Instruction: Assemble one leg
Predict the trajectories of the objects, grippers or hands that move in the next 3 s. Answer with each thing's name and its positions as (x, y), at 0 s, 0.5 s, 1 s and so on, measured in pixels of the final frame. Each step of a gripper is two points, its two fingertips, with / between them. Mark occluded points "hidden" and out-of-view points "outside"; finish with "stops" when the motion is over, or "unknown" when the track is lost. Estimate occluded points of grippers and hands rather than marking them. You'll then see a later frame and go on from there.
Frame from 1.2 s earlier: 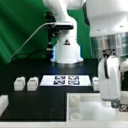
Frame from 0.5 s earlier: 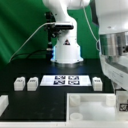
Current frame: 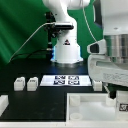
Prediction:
robot gripper: (113, 98)/(127, 102) (112, 101)/(127, 101) (117, 101)/(127, 104) (120, 102)/(125, 108) (119, 103)/(122, 109) (120, 105)/(122, 112) (120, 105)/(123, 112)

